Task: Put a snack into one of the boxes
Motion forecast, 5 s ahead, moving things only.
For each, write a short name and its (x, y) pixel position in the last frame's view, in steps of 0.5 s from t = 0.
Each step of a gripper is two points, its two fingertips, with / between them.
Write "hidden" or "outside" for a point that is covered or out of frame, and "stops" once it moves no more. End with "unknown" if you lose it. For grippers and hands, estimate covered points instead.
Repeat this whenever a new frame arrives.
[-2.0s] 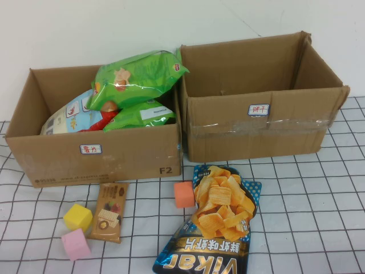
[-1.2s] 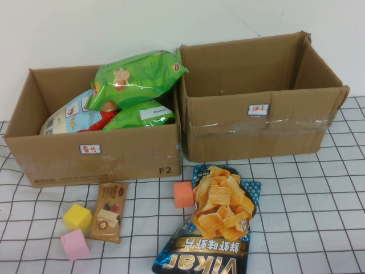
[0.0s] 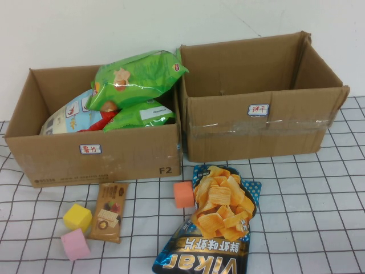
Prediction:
brown biscuit packet: (109, 212) (109, 212) (109, 212) (109, 212) (109, 212) (109, 212) (111, 213) (143, 164) (183, 102) (224, 40) hidden
robot's left gripper: outside outside outside (8, 206)/(8, 206) (93, 194)/(101, 194) (97, 205)/(132, 209) (103, 205)/(130, 209) (103, 206)/(126, 209) (183, 158)/(205, 166) (221, 30)/(245, 40) (222, 27)/(233, 34)

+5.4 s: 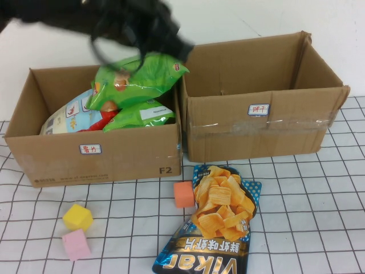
blue Vikar chip bag: (213, 226) (213, 226) (213, 226) (213, 226) (216, 226) (222, 231) (237, 236) stops
robot's left gripper: (175, 34)/(175, 34) (101, 190)/(101, 190) (75, 237)/(75, 237) (71, 256)/(71, 256) (66, 267)/(66, 267) (65, 269)/(65, 270) (64, 273)/(64, 273) outside outside outside outside
robot's right gripper: outside (318, 221)/(321, 219) (240, 254)/(243, 248) (177, 226)/(201, 198) (185, 228)/(210, 202) (192, 244)/(215, 213) (217, 258)/(235, 220) (226, 216)/(244, 183) (200, 213)/(200, 213) outside (297, 244)/(297, 243)

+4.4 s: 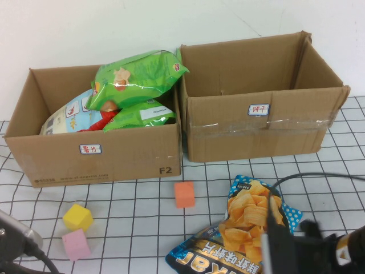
blue Vikar chip bag: (237, 236) (237, 236) (237, 236) (236, 236) (234, 237) (202, 197) (163, 147) (124, 104) (89, 87) (63, 78) (65, 87)
robot's right gripper: outside (312, 255)/(312, 255) (255, 225)/(253, 211) (241, 251)/(236, 215) outside/(217, 240) (217, 257)/(216, 250) (195, 203)/(195, 199) (121, 70)/(123, 66) (57, 50)/(59, 46) (59, 79)/(67, 64) (28, 38)/(46, 16)

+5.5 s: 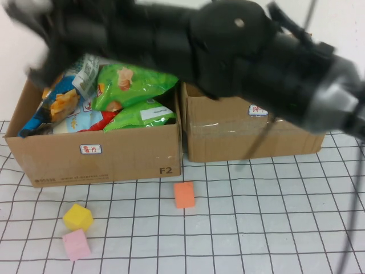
robot's right gripper: (20, 16)/(20, 16) (234, 138)/(234, 138) outside outside outside outside outside outside outside outside outside

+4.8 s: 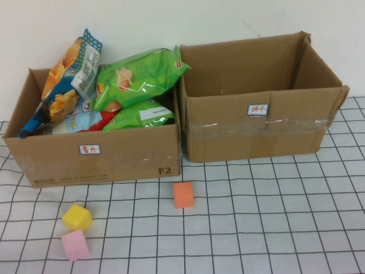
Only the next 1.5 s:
robot's right gripper: (115, 20)/(115, 20) outside stops

